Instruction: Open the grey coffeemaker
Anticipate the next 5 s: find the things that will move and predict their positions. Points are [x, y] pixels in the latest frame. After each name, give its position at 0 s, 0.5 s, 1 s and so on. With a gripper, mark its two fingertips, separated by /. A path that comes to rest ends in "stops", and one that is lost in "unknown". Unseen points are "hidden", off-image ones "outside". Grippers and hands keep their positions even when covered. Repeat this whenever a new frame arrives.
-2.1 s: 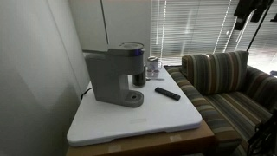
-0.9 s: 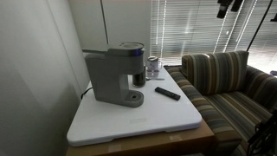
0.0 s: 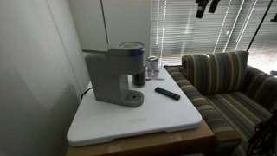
gripper: [210, 13]/[199, 18] [190, 31]/[179, 34] [186, 35]/[175, 38] [169, 50]/[157, 50] [159, 54]/[153, 52] [150, 55]/[150, 55] [146, 55]/[146, 55] [145, 54]/[145, 54] [144, 53]/[144, 53] [144, 50]/[144, 49] [143, 39]/[143, 39]

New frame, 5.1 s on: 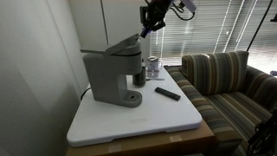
gripper: [143, 38]/[143, 38] [144, 40]/[144, 40] [146, 45]/[146, 45] [143, 44]/[142, 44] [142, 45]/[142, 44] [139, 38]/[139, 38] [136, 33]/[135, 33] [132, 24]/[132, 24] [126, 17]/[126, 17] [127, 16]/[127, 16] [136, 24]/[136, 24]

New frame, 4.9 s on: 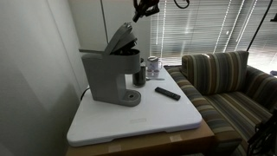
gripper: [135, 22]/[135, 21] [138, 31]/[138, 31] [134, 32]/[134, 31] [132, 30]/[132, 30] [131, 28]/[131, 28] [128, 24]/[128, 24] [124, 20]/[124, 20] [118, 18]/[118, 18] [114, 17]/[113, 17] [115, 18]/[115, 18] [132, 27]/[132, 27]

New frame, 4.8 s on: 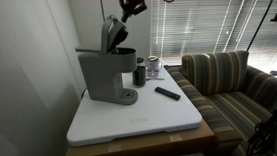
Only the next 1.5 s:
gripper: [124, 22]/[124, 22] [141, 28]/[141, 28] [159, 25]/[155, 25] [173, 13]/[161, 15]

